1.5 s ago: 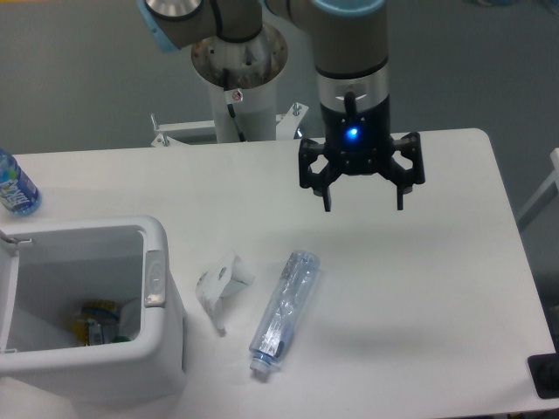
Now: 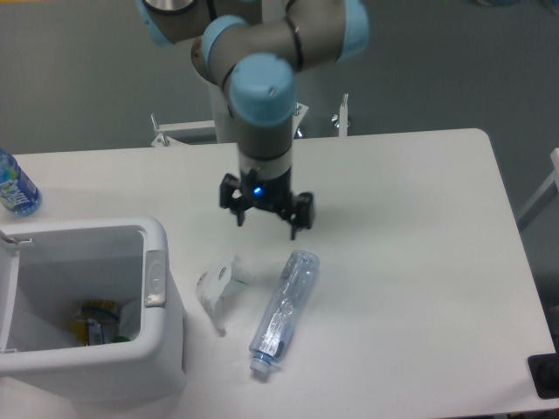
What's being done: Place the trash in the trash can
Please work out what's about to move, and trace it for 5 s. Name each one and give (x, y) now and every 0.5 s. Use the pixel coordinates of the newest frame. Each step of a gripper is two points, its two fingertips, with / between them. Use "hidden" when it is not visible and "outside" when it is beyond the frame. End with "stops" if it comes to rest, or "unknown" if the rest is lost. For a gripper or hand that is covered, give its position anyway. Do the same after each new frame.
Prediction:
crumpled white wrapper: (222, 289) (222, 289) (223, 289) (230, 287) (232, 278) (233, 267) (234, 256) (194, 272) (141, 296) (107, 312) (107, 312)
gripper: (295, 231)/(246, 219) (260, 264)/(217, 247) (240, 267)/(229, 262) (236, 259)/(236, 259) (249, 228)/(249, 228) (301, 192)/(301, 192) (280, 187)/(280, 187) (158, 212)/(158, 212) (142, 230)/(70, 199) (168, 235)/(96, 206) (318, 249)/(253, 241)

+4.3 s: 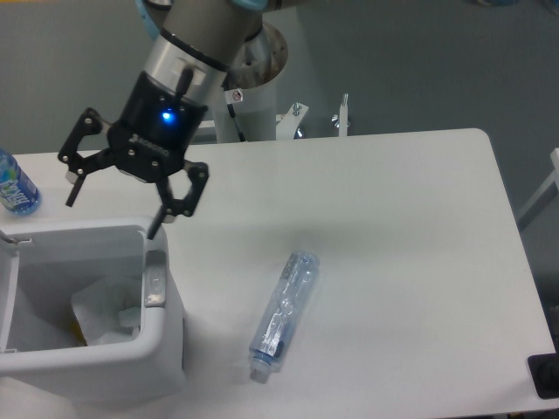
clear empty plastic bottle: (285, 311) (285, 311) (285, 311) (285, 311) (285, 311) (285, 311) (285, 311) (285, 311) (288, 312) (313, 324) (307, 331)
gripper: (145, 232)/(72, 202) (264, 241)/(196, 228) (376, 293)/(314, 295) (345, 327)/(290, 320) (303, 337)/(254, 325) (296, 342)/(249, 329) (297, 346)/(252, 333) (290, 345)/(259, 337) (290, 345)/(261, 337) (342, 370)/(304, 368) (358, 355)/(308, 365)

